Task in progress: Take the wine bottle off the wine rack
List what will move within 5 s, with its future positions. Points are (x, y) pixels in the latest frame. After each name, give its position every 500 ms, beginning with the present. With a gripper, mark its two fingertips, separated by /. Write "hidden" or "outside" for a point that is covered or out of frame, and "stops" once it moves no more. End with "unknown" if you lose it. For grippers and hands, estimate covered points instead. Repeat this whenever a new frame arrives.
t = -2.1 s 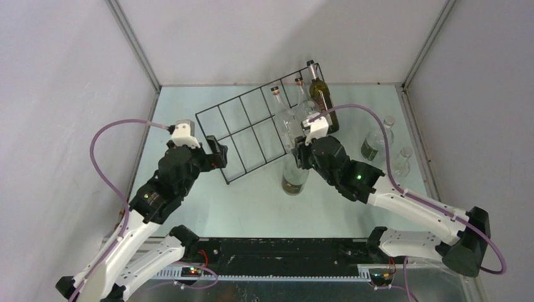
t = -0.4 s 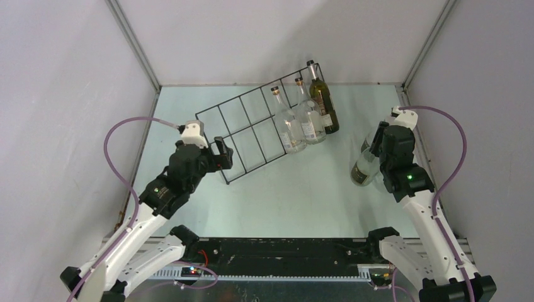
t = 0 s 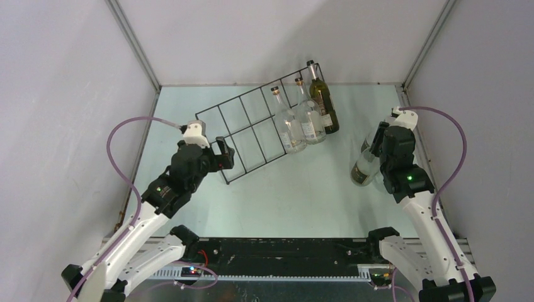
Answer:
robot's left gripper: (208, 151)/(232, 149) (208, 152)/(232, 149) (208, 152)/(233, 150) (219, 141)/(243, 140) (256, 109)/(279, 110) (272, 96)/(291, 96) (272, 92)/(289, 91) (272, 95)/(286, 94) (276, 98)/(285, 97) (278, 98)/(286, 97) (288, 106)/(296, 107)
robot's right gripper: (379, 137)/(388, 139) (379, 130)/(388, 133) (375, 121)/(396, 127) (389, 107)/(417, 116) (378, 125)/(404, 127) (365, 146)/(388, 142) (367, 147)/(389, 143) (367, 150)/(389, 146) (367, 150)/(389, 146) (367, 151)/(389, 147) (363, 153)/(385, 149)

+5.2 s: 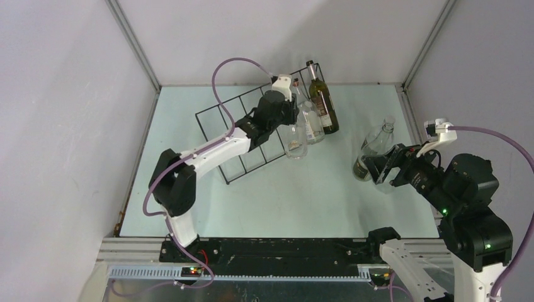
clear bottle with black cap: (294, 133) (294, 146) (285, 161) (279, 171) (278, 175) (278, 175) (278, 175) (278, 175) (278, 175) (278, 174) (298, 162)
robot's left gripper: (290, 108)/(297, 109) (297, 123)/(304, 127) (288, 140)/(295, 144) (278, 149)/(286, 152) (272, 151)/(284, 155) (265, 144)/(288, 151) (214, 135)/(240, 137) (186, 152)/(211, 147) (179, 160)/(204, 155) stops
robot's right gripper: (363, 153)/(385, 150) (359, 155)/(381, 152) (354, 158)/(375, 153) (333, 166)/(351, 156) (306, 182)/(324, 166) (306, 179)/(325, 163) (290, 172)/(310, 155) (269, 164)/(291, 152) (267, 162)/(284, 153) (273, 156)/(281, 152) (294, 144)/(302, 142)

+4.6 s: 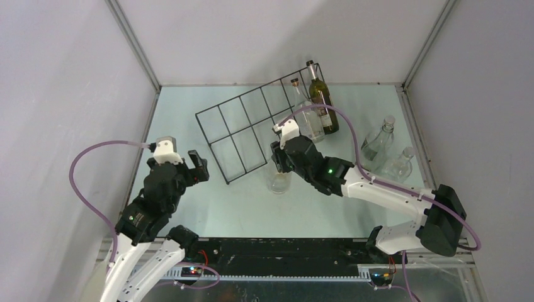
clear bottle with black cap: (279, 174) (305, 157) (328, 145) (335, 142) (343, 139) stops
robot's left gripper: (179, 164)/(205, 159) (180, 164)/(205, 159) (180, 164)/(206, 159) (181, 164)/(207, 159) (181, 164)/(207, 159) (181, 164)/(207, 159) (196, 150)/(221, 148) (242, 105)/(264, 104) (277, 83)/(296, 81) (291, 91)/(307, 87) (296, 89)/(308, 86)
robot's right gripper: (274, 155)/(282, 152) (306, 138)/(314, 136) (331, 124)/(340, 124) (342, 119)/(351, 119) (343, 118)/(354, 119) (345, 118)/(366, 119) (353, 98)/(380, 100) (384, 111)/(414, 112) (391, 135)/(419, 136) (393, 141)/(419, 142) (394, 144)/(420, 146)

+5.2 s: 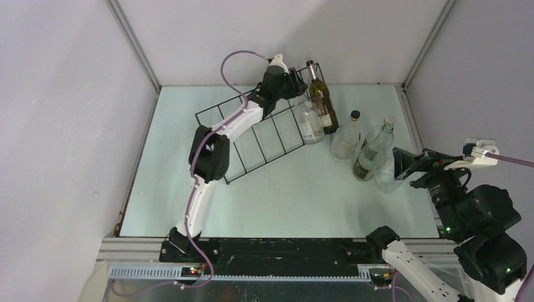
clear bottle with white label: (307, 116) (308, 117) (309, 123) (307, 135) (299, 158) (293, 181) (293, 195) stops
robot's left gripper: (298, 88)/(307, 86) (302, 89)/(308, 87) (307, 98)/(314, 99) (307, 115)/(314, 117) (300, 135)/(307, 138) (299, 160)/(306, 164) (297, 174)/(307, 181) (287, 167)/(310, 181) (248, 133)/(274, 138) (189, 146)/(215, 141) (172, 161)/(200, 155)
robot's right gripper: (394, 144)/(421, 146) (395, 146)/(421, 147) (394, 148)/(421, 150) (395, 149)/(421, 150) (393, 149)/(419, 151) (378, 154)/(404, 151) (360, 158)/(383, 151) (352, 157)/(375, 149) (341, 159)/(365, 150) (297, 168)/(320, 155) (281, 172)/(304, 162)

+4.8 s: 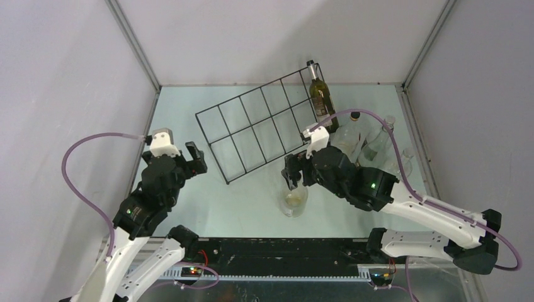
clear bottle with white label: (293, 196) (293, 196) (293, 196) (293, 196) (293, 196) (298, 194) (323, 188) (352, 183) (367, 182) stops
robot's right gripper: (282, 171)/(306, 161) (282, 175)/(302, 167) (285, 176)/(302, 169) (285, 177)/(299, 171) (287, 175)/(295, 172) (291, 173)/(299, 170) (323, 163)/(332, 162) (357, 163)/(365, 164) (375, 158)/(384, 161) (377, 156)/(385, 158) (372, 150)/(389, 155)

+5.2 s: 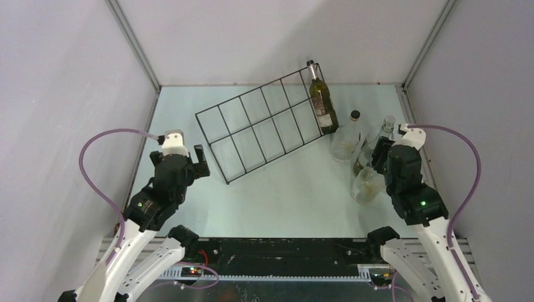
robot's left gripper: (176, 161)/(204, 156) (197, 142)/(223, 141) (224, 119)/(250, 120) (264, 103)/(288, 106) (291, 82)/(314, 85) (305, 81)/(326, 81) (303, 79)/(323, 76) (307, 74)/(324, 70) (306, 77)/(322, 71) (307, 76)/(321, 68) (309, 74)/(321, 66)
robot's right gripper: (374, 149)/(391, 154) (378, 145)/(397, 149) (384, 147)/(404, 150) (388, 156)/(408, 160) (389, 159)/(410, 163) (391, 163)/(411, 166) (385, 166)/(405, 169) (386, 167)/(406, 169) stops

